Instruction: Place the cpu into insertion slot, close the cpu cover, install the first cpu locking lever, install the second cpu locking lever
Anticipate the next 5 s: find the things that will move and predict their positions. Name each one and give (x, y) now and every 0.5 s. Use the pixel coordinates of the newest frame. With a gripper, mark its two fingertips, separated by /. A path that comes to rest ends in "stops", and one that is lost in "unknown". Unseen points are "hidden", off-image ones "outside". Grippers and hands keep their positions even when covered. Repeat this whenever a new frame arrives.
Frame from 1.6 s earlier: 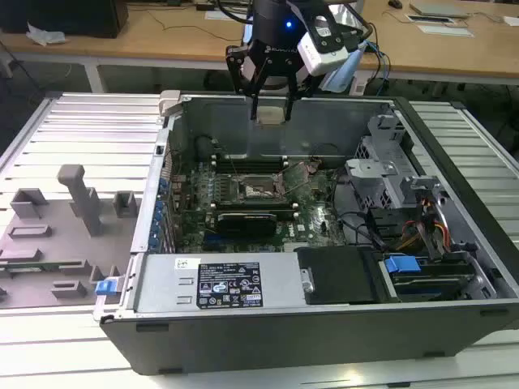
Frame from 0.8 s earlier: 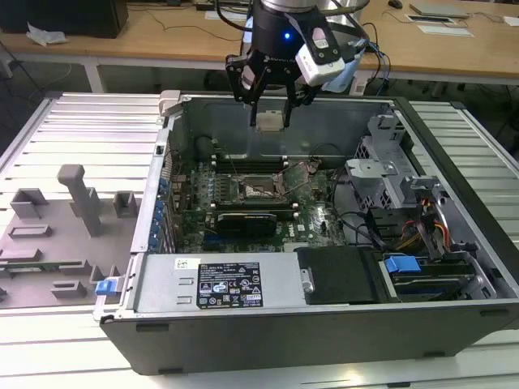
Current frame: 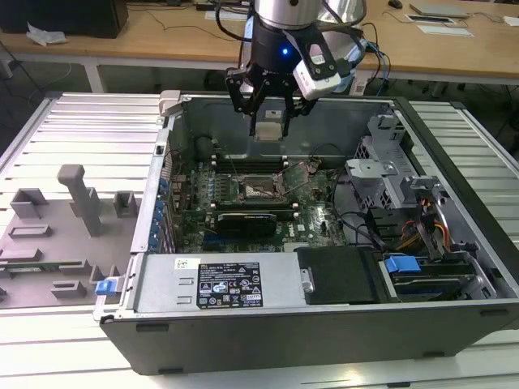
silver square CPU: (268, 131) (268, 138) (268, 142) (268, 144) (268, 145) (268, 146) (268, 148) (269, 149) stops
gripper: (282, 135)/(255, 134) (281, 141)/(255, 140) (281, 145)/(254, 144) (281, 148)/(255, 145) (282, 149)/(256, 145) (283, 151)/(257, 145) (283, 153)/(259, 145) (284, 155)/(260, 146) (284, 157)/(262, 146) stops

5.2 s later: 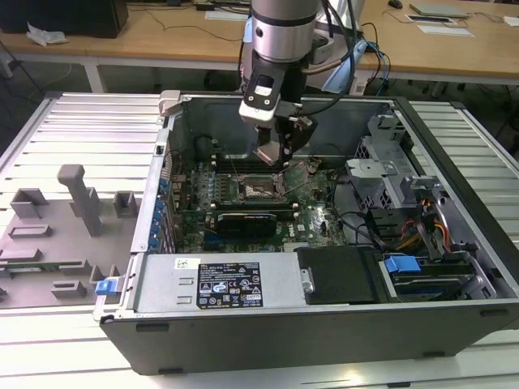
silver square CPU: (269, 153) (270, 155) (270, 157) (271, 160) (271, 162) (272, 163) (270, 166) (269, 169) (268, 171) (268, 172) (267, 175)
gripper: (283, 161)/(266, 147) (283, 165)/(267, 150) (282, 168)/(270, 152) (281, 171)/(272, 154) (280, 172)/(274, 155) (279, 174)/(275, 157) (277, 178)/(274, 160) (274, 181)/(272, 164) (273, 183)/(271, 165) (273, 184)/(270, 167) (272, 187)/(270, 169)

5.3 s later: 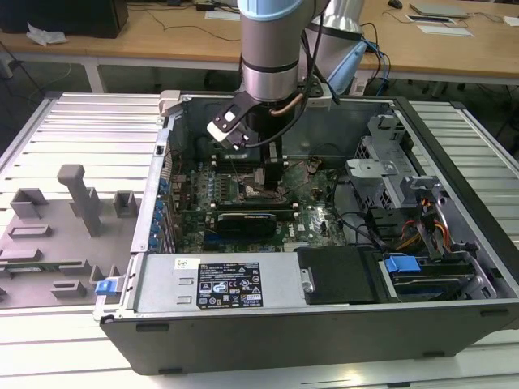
silver square CPU: (266, 177) (265, 179) (263, 180) (262, 181) (261, 181) (260, 183) stops
gripper: (271, 188)/(269, 171) (269, 190)/(267, 173) (267, 191)/(265, 174) (266, 191)/(263, 174) (264, 191)/(262, 174) (264, 193)/(261, 176) (263, 195)/(261, 178) stops

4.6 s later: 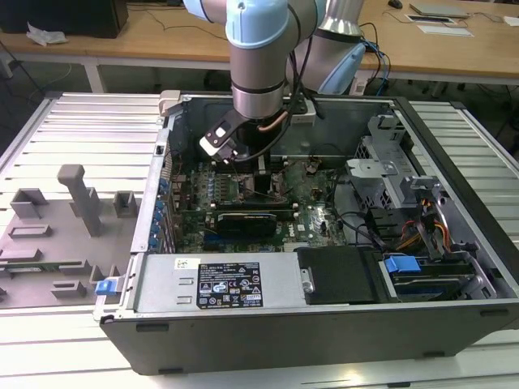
gripper: (261, 196)/(259, 180) (261, 197)/(259, 180) (261, 198)/(259, 178) (261, 197)/(259, 178) (262, 194)/(259, 175) (262, 191)/(260, 172) (262, 191)/(260, 171) (262, 188)/(260, 175) (261, 184)/(261, 180) stops

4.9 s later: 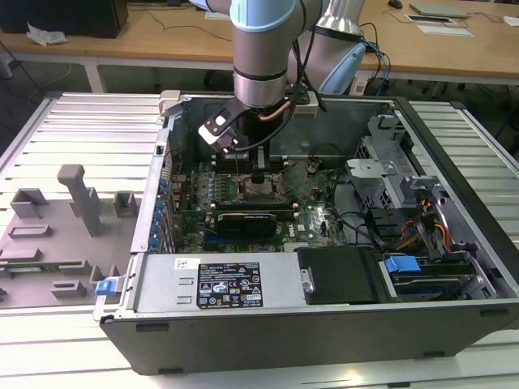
gripper: (258, 182)/(258, 182) (259, 182)/(259, 182) (261, 180)/(261, 180) (261, 174)/(261, 174) (262, 166)/(262, 165) (263, 162)/(263, 161) (265, 162)/(265, 161) stops

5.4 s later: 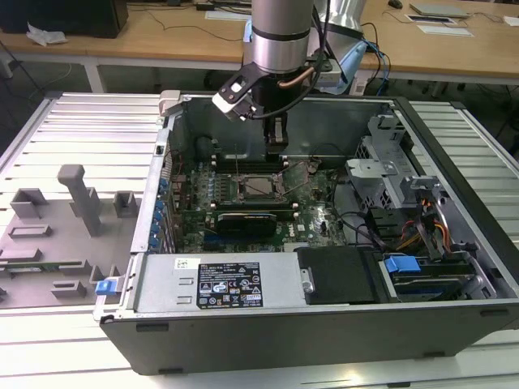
gripper: (272, 162)/(272, 161) (275, 162)/(275, 161) (280, 162)/(280, 161) (287, 162)/(287, 161) (295, 162)/(295, 161) (300, 162)/(300, 161) (307, 162)/(307, 161) (314, 162)/(314, 162) (315, 166)/(315, 165) (318, 169)/(318, 169) (319, 174)/(319, 173)

